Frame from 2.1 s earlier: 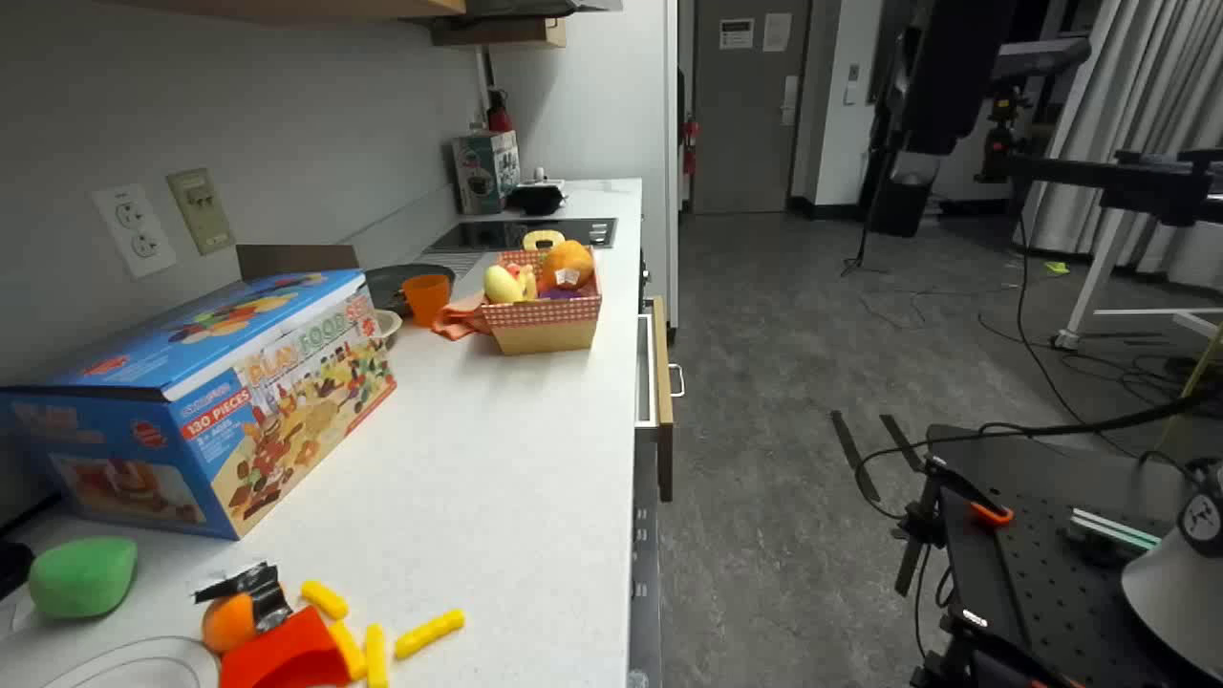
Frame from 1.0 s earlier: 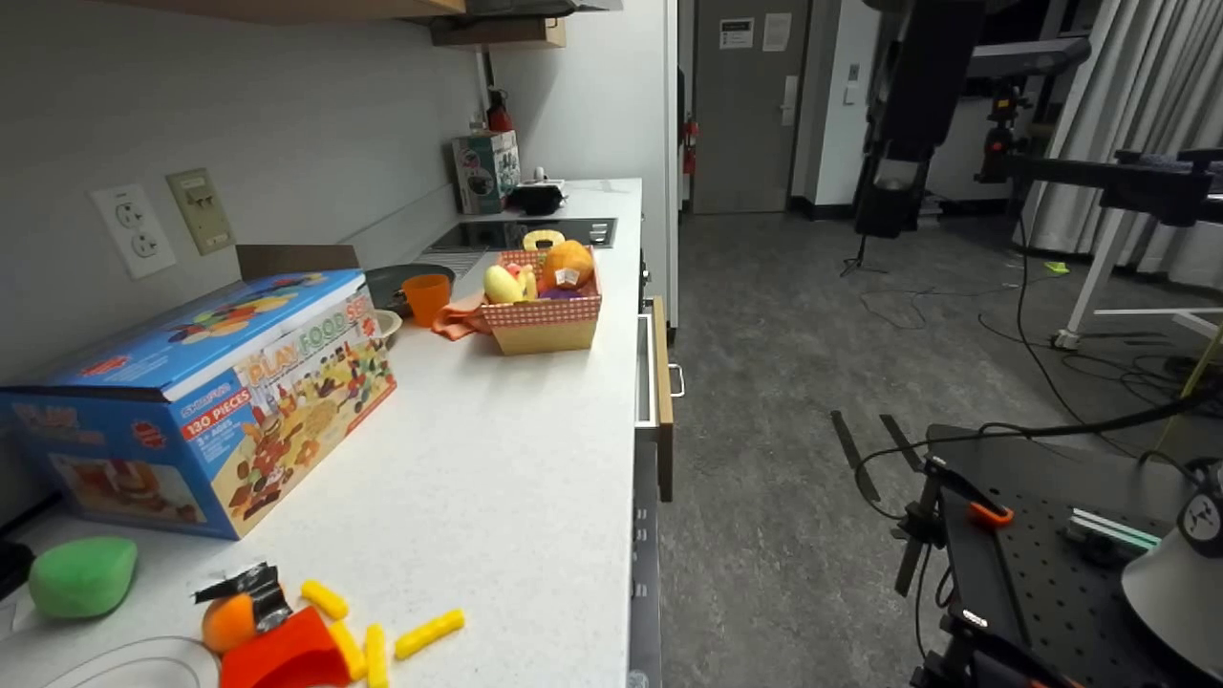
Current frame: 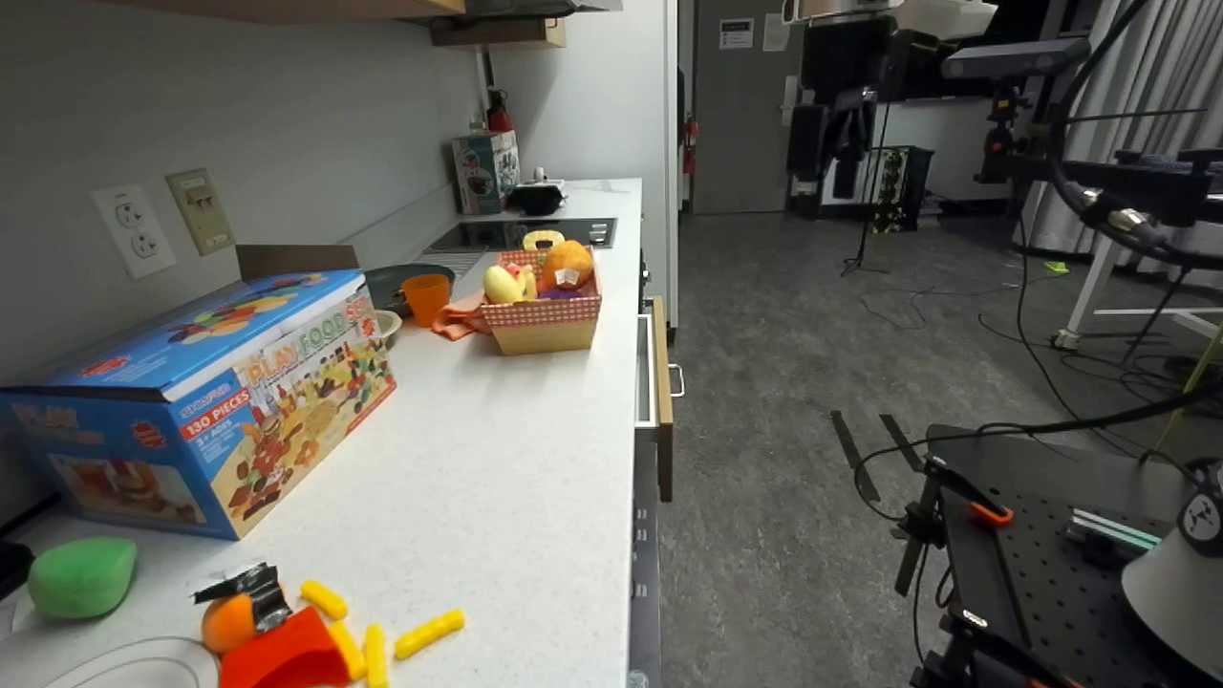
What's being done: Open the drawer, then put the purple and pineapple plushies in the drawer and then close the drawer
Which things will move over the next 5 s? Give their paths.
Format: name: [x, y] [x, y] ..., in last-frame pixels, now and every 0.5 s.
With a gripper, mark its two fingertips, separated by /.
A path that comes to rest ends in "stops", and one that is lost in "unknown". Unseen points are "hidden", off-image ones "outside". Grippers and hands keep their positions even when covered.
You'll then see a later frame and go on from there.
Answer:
white drawer with wooden front: [646, 392] [646, 392] [646, 392] [646, 392] [646, 392] [646, 392] [646, 392] [653, 393] [666, 394] [678, 395] [700, 396]
gripper: [842, 195]/[809, 215] [812, 216]/[773, 230] [767, 274]/[723, 283] [754, 289]/[710, 298] [758, 303]/[713, 305] [734, 322]/[691, 322] [713, 336]/[672, 335] [693, 331]/[653, 327] [697, 342]/[655, 337] [735, 335]/[691, 338] [796, 331]/[751, 343]

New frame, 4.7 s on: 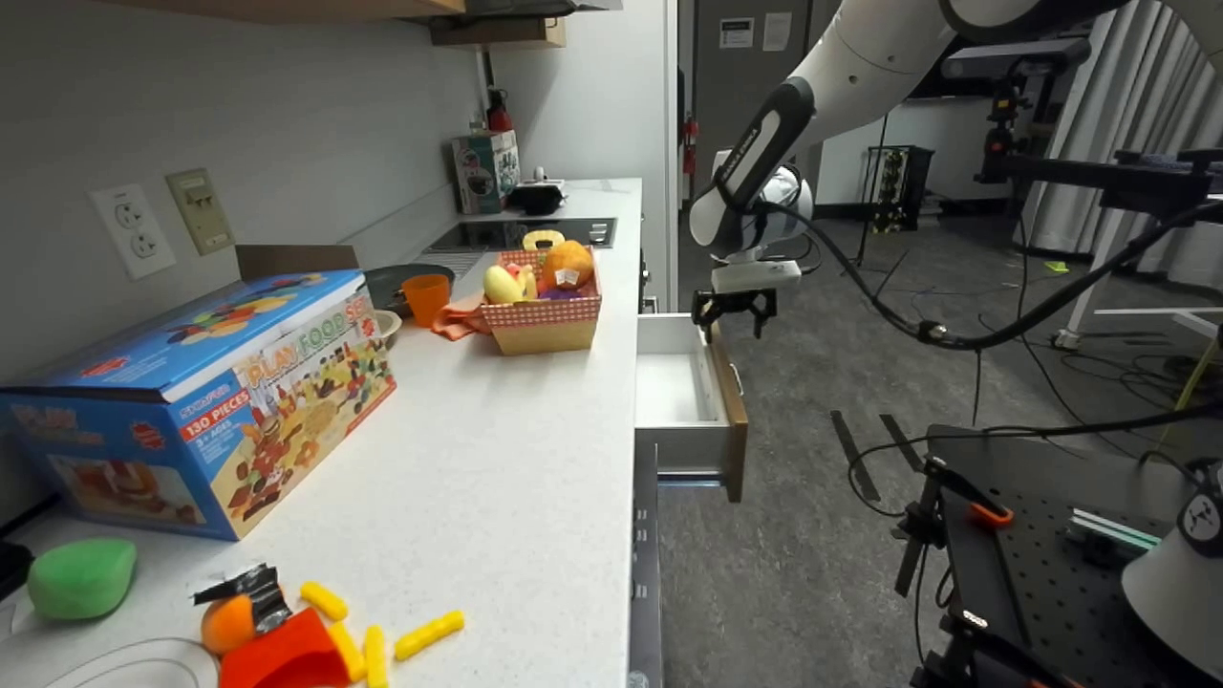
white drawer with wooden front: [682, 396] [709, 396] [732, 396] stops
pineapple plushie: [568, 266] [568, 266] [568, 266] [568, 266] [568, 266] [568, 266] [564, 266] [556, 267] [547, 267] [535, 260] [526, 257]
gripper: [756, 334]/[711, 340] [813, 325]/[767, 341] [830, 302]/[783, 322] [737, 257]/[693, 272] [698, 238]/[654, 252] [686, 240]/[644, 251] [638, 242]/[601, 249] [598, 247]/[565, 253] [577, 265]/[545, 270] [568, 277]/[544, 282] [561, 280]/[554, 281]

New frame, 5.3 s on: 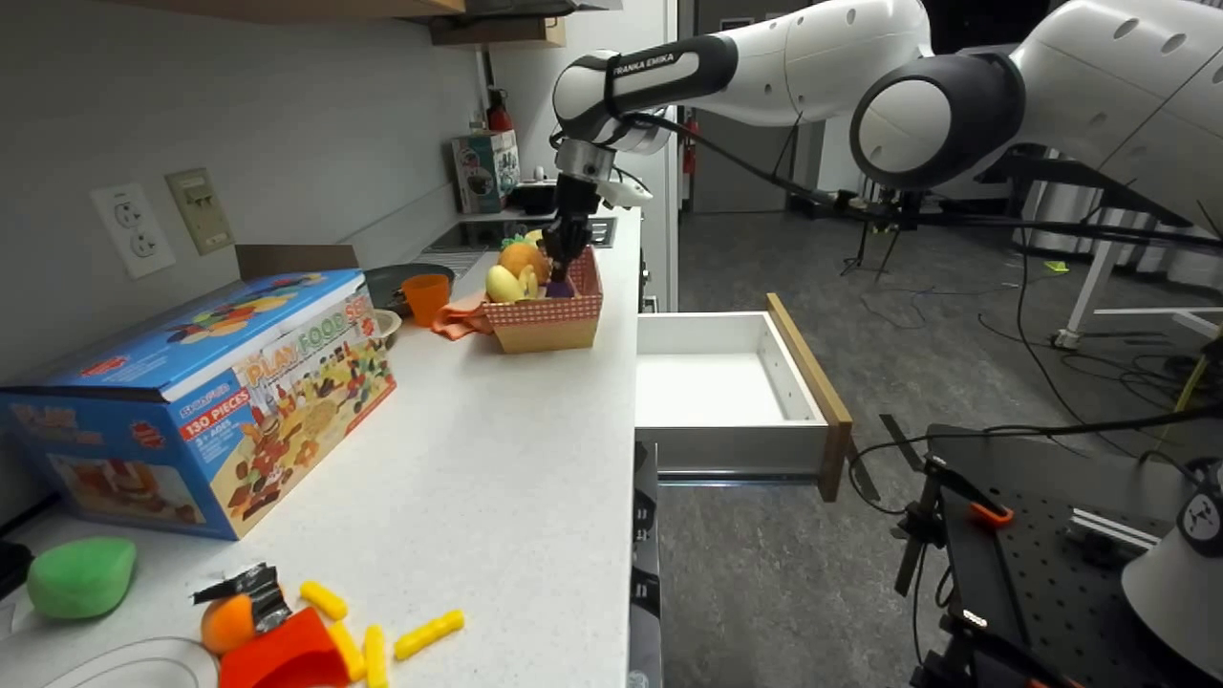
purple plushie: [560, 294] [560, 294] [565, 293] [566, 292] [548, 272] [535, 210] [584, 197] [630, 224] [667, 267] [704, 309] [701, 307]
gripper: [560, 281]/[560, 281] [564, 281]/[558, 282] [577, 292]/[556, 297] [578, 300]/[559, 305] [556, 275]/[549, 276] [546, 211]/[538, 212] [597, 192]/[589, 194] [646, 226]/[637, 228] [698, 269]/[688, 271] [722, 315]/[712, 317] [722, 306]/[696, 309]

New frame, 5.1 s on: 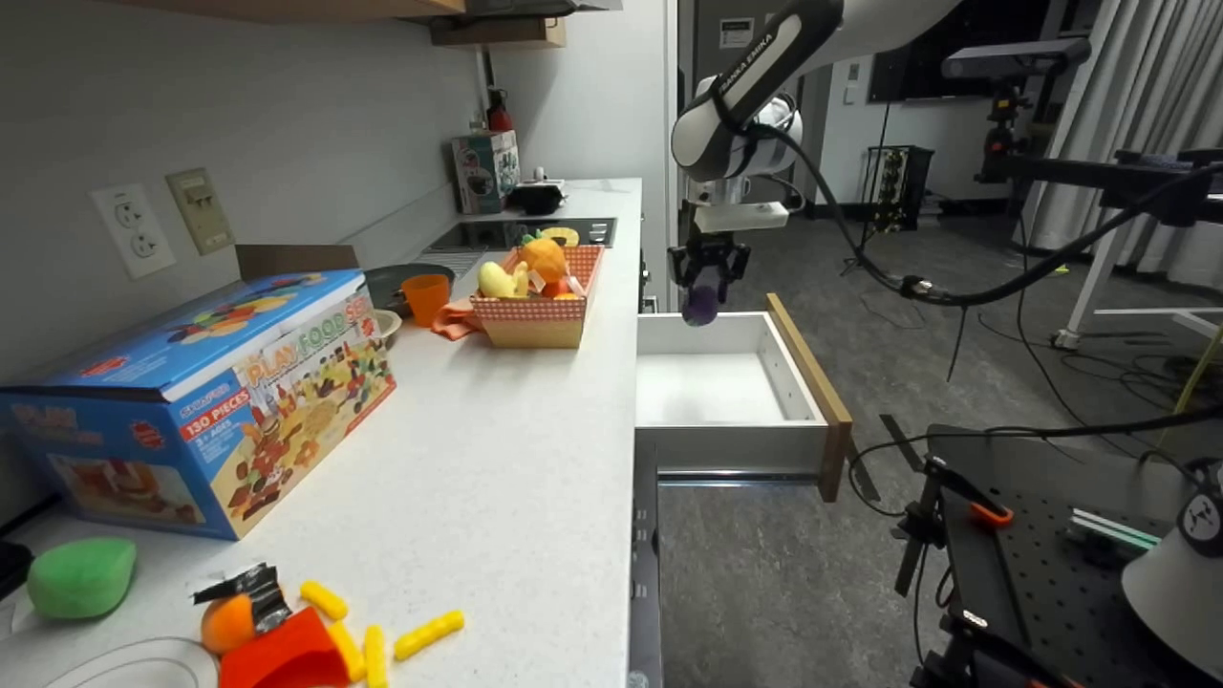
purple plushie: [699, 306] [625, 376] hidden hidden hidden hidden hidden hidden hidden hidden hidden
pineapple plushie: [541, 260] [541, 260] [541, 260] [541, 260] [541, 260] [543, 261] [546, 261] [540, 258] [538, 255] [528, 246] [500, 177]
gripper: [720, 301]/[691, 304] [697, 253]/[654, 257] [646, 232]/[607, 235] [606, 242]/[570, 247] [575, 243]/[541, 247] [579, 261]/[547, 266] [577, 267]/[552, 272] [568, 274]/[560, 275] [563, 271]/[560, 272] [555, 269]/[552, 270] [515, 193]/[511, 193]

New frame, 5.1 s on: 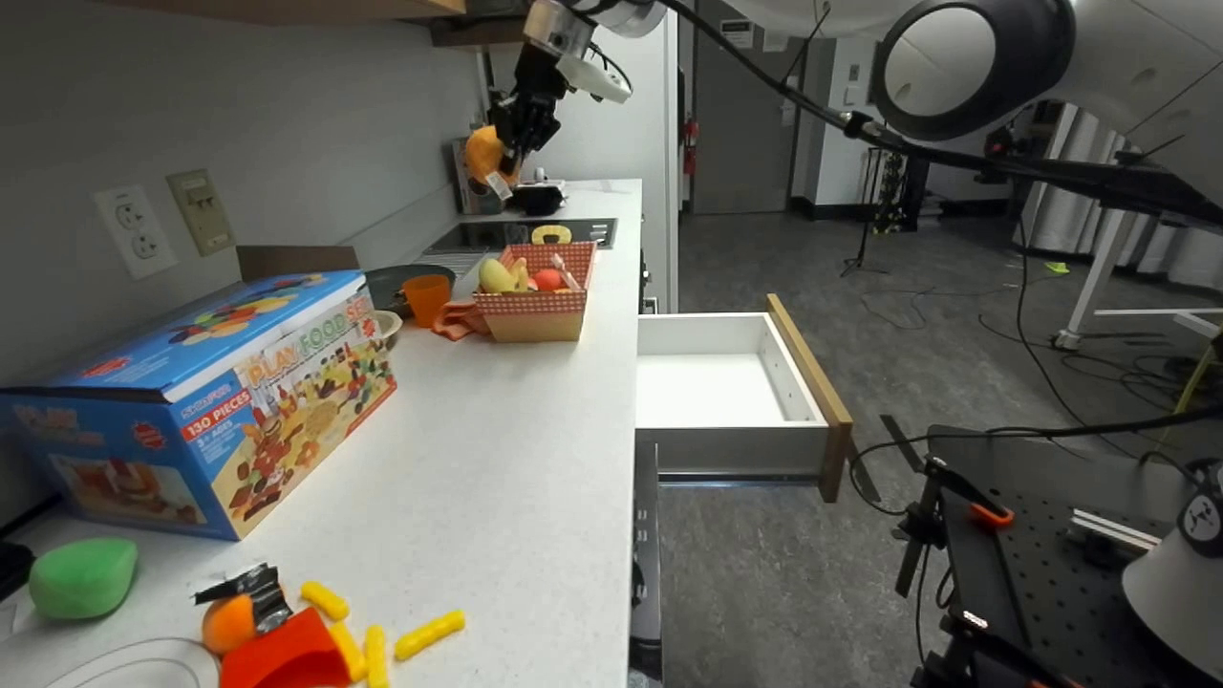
pineapple plushie: [491, 155] [555, 144] [628, 190] [701, 257] [718, 359] [734, 385] [758, 387] stops
gripper: [513, 170]/[509, 170] [576, 153]/[571, 153] [640, 191]/[635, 191] [705, 253]/[699, 254] [778, 324]/[755, 326] [802, 331]/[754, 338] [768, 274]/[724, 284] [778, 273]/[737, 287] [828, 269]/[802, 292] [827, 281]/[805, 306] [834, 311]/[822, 341]

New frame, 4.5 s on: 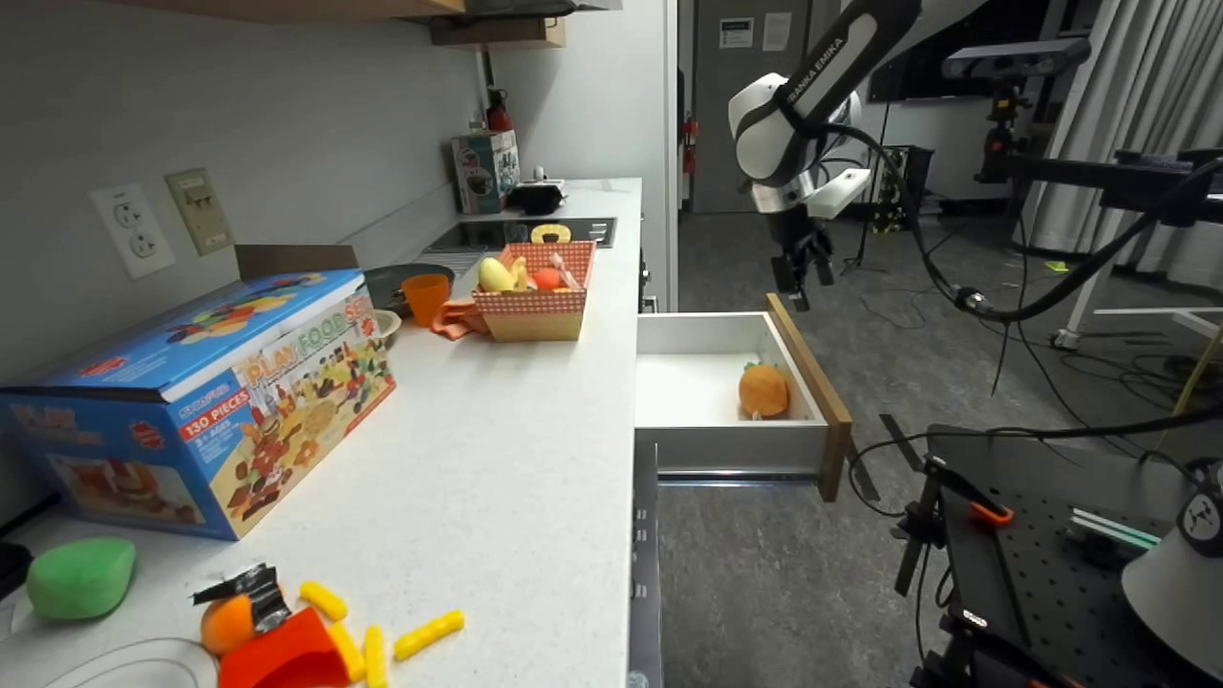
white drawer with wooden front: [734, 396] [734, 396] [729, 396] [723, 396] [710, 396] [695, 396] [684, 396] [678, 396] [678, 396] [677, 396] [664, 395]
pineapple plushie: [764, 388] [764, 388] [756, 388] [747, 388] [727, 389] [705, 390] [688, 390] [678, 390] [678, 390] [675, 390] [655, 390]
gripper: [827, 283]/[806, 308] [834, 313]/[823, 343] [839, 336]/[842, 362] [813, 348]/[820, 371] [779, 348]/[783, 369] [751, 346]/[753, 367] [734, 347]/[734, 367] [725, 344]/[725, 361] [750, 355]/[758, 373] [733, 365]/[738, 386] [717, 363]/[717, 387]

